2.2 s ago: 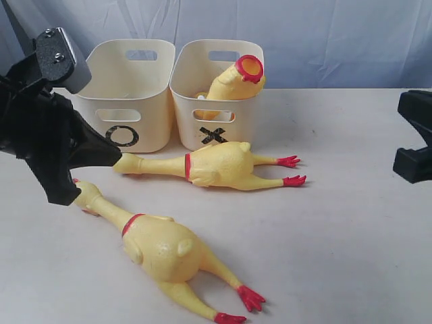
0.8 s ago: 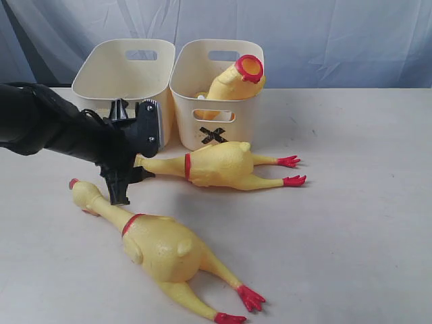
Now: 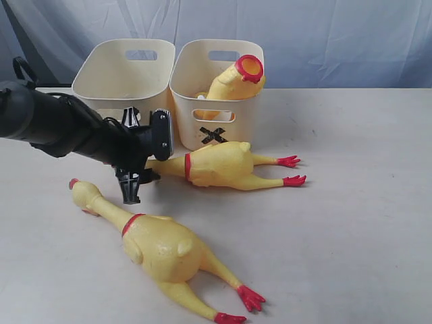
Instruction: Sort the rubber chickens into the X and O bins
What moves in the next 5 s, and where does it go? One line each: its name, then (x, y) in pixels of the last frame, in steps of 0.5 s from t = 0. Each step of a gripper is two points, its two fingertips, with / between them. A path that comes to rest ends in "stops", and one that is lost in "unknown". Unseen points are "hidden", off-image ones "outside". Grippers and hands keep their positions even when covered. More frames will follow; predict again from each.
yellow rubber chicken: (211, 166) (213, 166) (223, 173) (229, 153) (236, 131) (224, 96) (192, 36) (160, 28) (127, 38) (104, 58) (95, 69)
robot's left gripper: (153, 151)/(153, 180) (156, 162)/(157, 176) (165, 172)/(165, 184) (174, 158)/(174, 169) (176, 144)/(178, 156) (171, 121)/(174, 132) (153, 66)/(161, 76) (104, 49)/(115, 51) (89, 76)/(98, 75) (79, 88)/(89, 87) (76, 88)/(86, 87)

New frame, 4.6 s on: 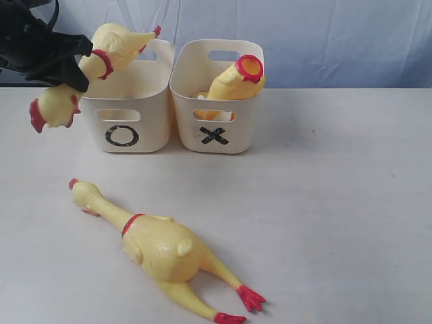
yellow rubber chicken: (99, 65) (94, 70) (97, 74) (107, 94) stops
robot's left gripper: (78, 86)/(88, 85) (73, 89)/(82, 89) (75, 94)/(84, 94) (74, 85)/(91, 84) (70, 53)/(98, 52) (70, 14)/(70, 14) (70, 23)/(70, 23) (88, 135)/(88, 135) (90, 203)/(90, 203) (124, 197)/(103, 230) (119, 185)/(102, 217)

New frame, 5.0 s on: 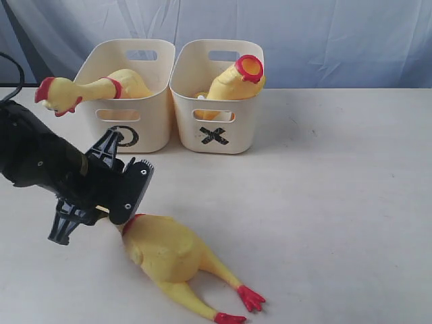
yellow rubber chicken: (163, 250) (163, 250) (166, 248) (169, 242) (179, 219) (189, 196) (165, 107) (115, 28) (120, 14) (157, 26) (140, 12)
robot's left gripper: (119, 185)/(102, 217) (122, 197)/(106, 226) (117, 208)/(109, 222) (113, 221)/(108, 234) (127, 233)/(130, 243) (130, 236)/(135, 246) (144, 162)/(153, 166) (93, 71)/(105, 74) (107, 56)/(116, 53) (161, 60)/(169, 54) (149, 43)/(155, 35)

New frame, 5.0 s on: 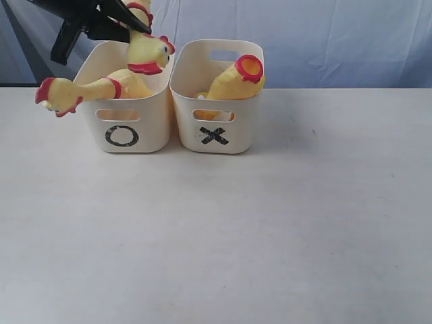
yellow rubber chicken: (140, 12) (145, 36) (137, 48) (137, 58) (138, 57) (145, 66) (143, 84) stops
robot's left gripper: (149, 43)/(155, 35) (154, 58)/(160, 51) (142, 70)/(148, 64) (139, 81)/(145, 76) (143, 78)/(148, 73) (139, 81)/(153, 67) (142, 78)/(156, 63) (144, 55)/(157, 42) (115, 18)/(115, 18) outside outside

